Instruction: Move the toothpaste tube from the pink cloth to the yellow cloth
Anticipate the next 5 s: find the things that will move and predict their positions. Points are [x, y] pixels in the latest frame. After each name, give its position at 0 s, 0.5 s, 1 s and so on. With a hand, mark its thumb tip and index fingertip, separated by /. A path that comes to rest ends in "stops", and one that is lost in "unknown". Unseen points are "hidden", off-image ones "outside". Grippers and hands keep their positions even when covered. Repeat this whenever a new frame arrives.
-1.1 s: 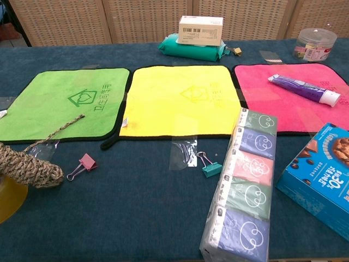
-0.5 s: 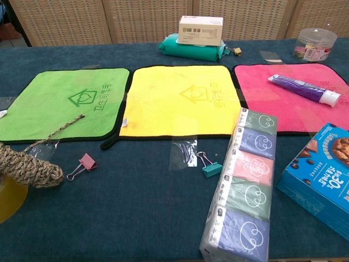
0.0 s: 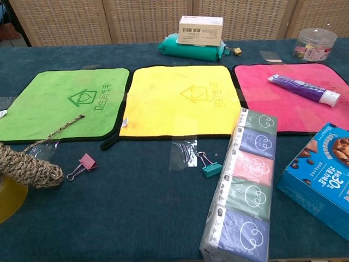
purple toothpaste tube: [303, 90] [303, 90] [296, 87] [279, 83] [259, 84] [240, 85] [222, 86] [215, 84] [206, 86] [190, 88] [173, 89]
black robot hand: outside [333, 100]/[330, 66] [304, 108]/[304, 77] [281, 106]/[284, 77] [260, 107]/[261, 77] [237, 109]/[238, 78] [216, 111]/[217, 78] [203, 107]/[205, 74] [189, 110]/[192, 76] [170, 112]/[175, 79] [150, 116]/[156, 81]

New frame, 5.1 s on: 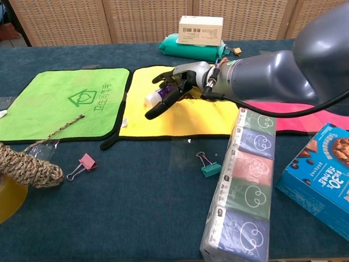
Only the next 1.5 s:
black robot hand: [146, 116]/[153, 82] [147, 109]/[152, 72] [209, 87]/[202, 41] [312, 82]/[288, 19]

